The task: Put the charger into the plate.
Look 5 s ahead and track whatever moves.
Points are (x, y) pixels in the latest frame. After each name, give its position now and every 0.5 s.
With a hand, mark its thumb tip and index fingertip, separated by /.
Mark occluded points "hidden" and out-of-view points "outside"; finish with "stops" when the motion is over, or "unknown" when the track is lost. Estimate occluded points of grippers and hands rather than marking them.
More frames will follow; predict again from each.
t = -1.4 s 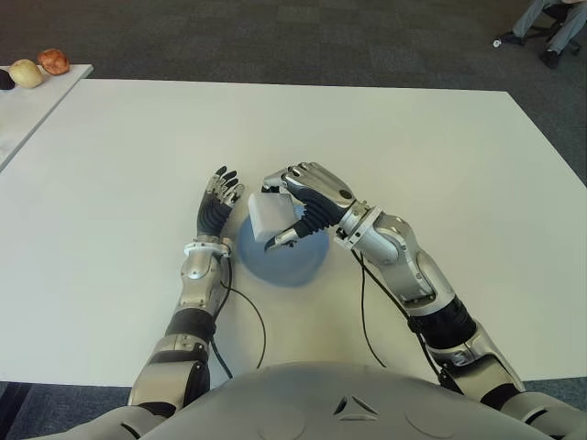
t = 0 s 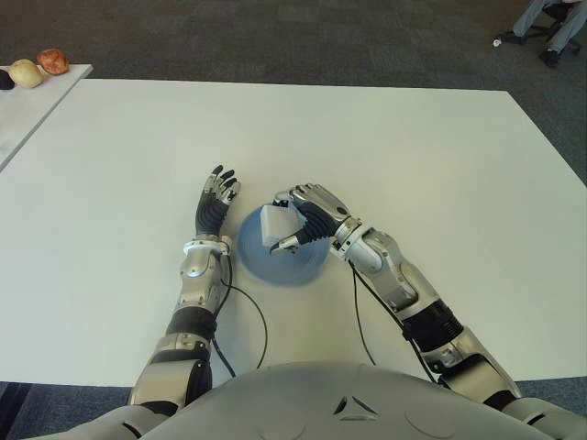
white charger: (281, 225) (283, 224) (285, 223) (284, 221) (288, 227) (291, 243) stops
right robot hand: (271, 251)/(275, 203) (273, 249)/(278, 203) (274, 247)/(280, 202) (274, 246)/(279, 200) (275, 246)/(280, 201) (273, 243)/(274, 200) (273, 240)/(267, 187) (274, 229)/(271, 176) (281, 211)/(284, 159) (307, 173)/(325, 133) (316, 189)/(338, 156)

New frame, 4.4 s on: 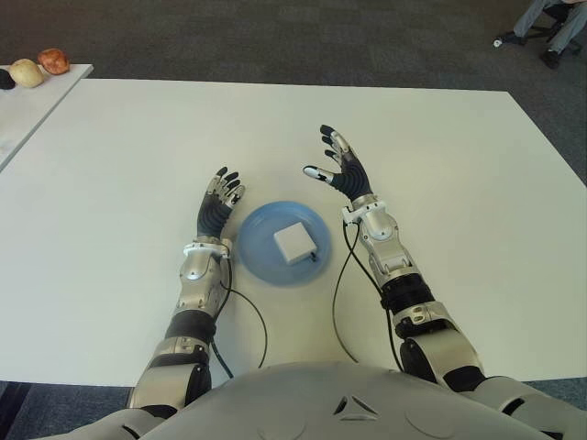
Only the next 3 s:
left robot hand: (243, 187)/(226, 168) (240, 187)/(223, 169) (238, 188)/(221, 169) (236, 189)/(220, 169) (235, 188)/(218, 169) (232, 187)/(214, 168) (229, 186)/(211, 168)
right robot hand: (305, 170)/(322, 127) (316, 189)/(338, 155) (314, 191)/(335, 159) (312, 192)/(332, 163) (313, 189)/(333, 163) (318, 184)/(337, 162) (327, 178)/(343, 161)

